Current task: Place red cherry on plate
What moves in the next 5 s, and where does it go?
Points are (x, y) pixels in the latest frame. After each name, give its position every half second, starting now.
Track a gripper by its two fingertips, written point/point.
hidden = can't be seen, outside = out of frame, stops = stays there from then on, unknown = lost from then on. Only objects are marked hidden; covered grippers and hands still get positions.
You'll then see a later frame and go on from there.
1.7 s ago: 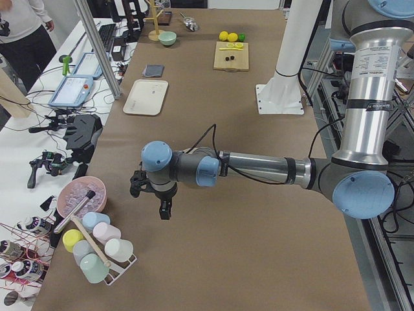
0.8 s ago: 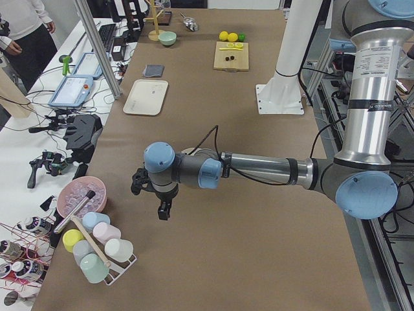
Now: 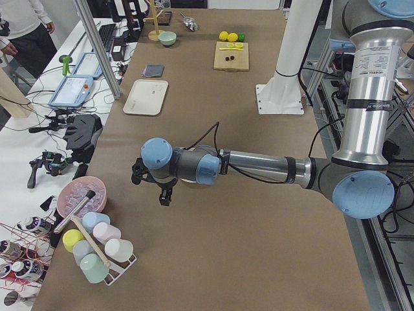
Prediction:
round cream plate: (194, 165) (194, 165) (194, 165) (194, 165) (194, 165) (194, 165) (194, 165) (194, 163) (192, 149) (190, 134) (188, 113)
robot's left gripper: (169, 199)/(174, 177) (176, 187)/(182, 167) (174, 188)/(181, 169) (174, 188)/(181, 170) (178, 189)/(184, 172) (180, 188)/(186, 171) (185, 187)/(189, 174) (187, 185)/(189, 181) (187, 184)/(187, 183) (186, 163)/(186, 163) (178, 128)/(178, 127)

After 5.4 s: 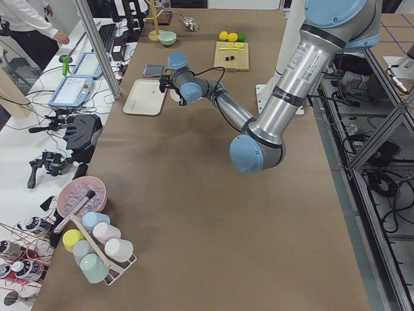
round cream plate: (186, 93) (192, 95) (198, 97) stops
robot's left gripper: (183, 106)/(184, 106) (195, 103)/(195, 103) (196, 109)/(196, 108) (195, 113)/(196, 108) (187, 116)/(189, 102) (170, 130)/(172, 113) (161, 157)/(164, 138) (163, 167)/(167, 147) (163, 189)/(167, 168) (161, 200)/(166, 178) (159, 194)/(164, 173)

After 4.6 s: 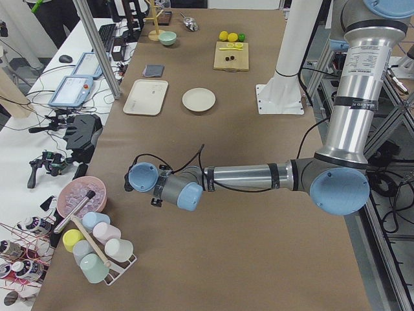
robot's left gripper: (161, 199)/(166, 178) (159, 194)/(164, 173) (159, 195)/(165, 173) (157, 187)/(162, 166) (155, 182)/(161, 162) (151, 178)/(157, 158) (150, 175)/(156, 155) stops
robot's right gripper: outside (207, 1)/outside (207, 7)/(208, 2) (207, 10)/(208, 5) (214, 18)/(215, 12) (220, 28)/(221, 21) (220, 40)/(221, 32) (224, 48)/(224, 39) (226, 55)/(227, 47) (227, 58)/(228, 50) (228, 59)/(228, 52)

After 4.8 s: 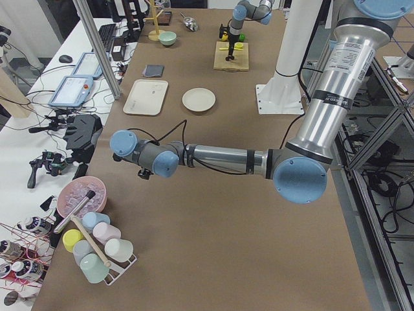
pair of dark red cherries: (230, 58) (229, 58) (229, 58) (228, 55) (227, 50) (226, 45) (219, 31) (214, 28) (212, 47) (207, 64) (202, 81)
robot's right gripper: (228, 59)/(228, 52) (228, 59)/(229, 54) (229, 60)/(229, 56) (229, 60)/(230, 57) (230, 58)/(230, 56) (226, 44)/(226, 43) (218, 24)/(219, 23) (213, 25)/(213, 24) (212, 45)/(213, 44) (210, 68)/(210, 66) (202, 84)/(202, 82)

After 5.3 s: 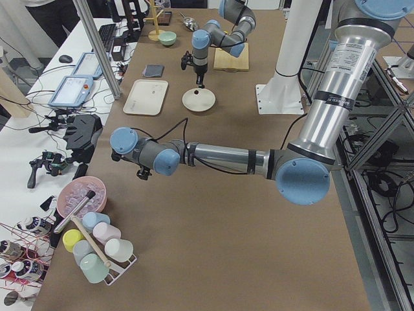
pair of dark red cherries: (199, 89) (200, 94) (201, 99) stops
robot's left gripper: (149, 174)/(155, 155) (149, 174)/(155, 155) (149, 174)/(155, 155) (149, 174)/(155, 154) (149, 174)/(155, 154) (148, 173)/(154, 154) (148, 177)/(154, 158) (148, 187)/(154, 167) (145, 210)/(151, 188) (145, 213)/(151, 191) (145, 210)/(150, 187)
robot's right gripper: (199, 88)/(199, 87) (198, 92)/(198, 91) (200, 98)/(201, 95) (200, 98)/(202, 88) (202, 67)/(204, 58) (198, 38)/(199, 30) (197, 23)/(196, 15) (198, 12)/(196, 6) (205, 8)/(201, 4) (206, 9)/(203, 5) (201, 1)/outside

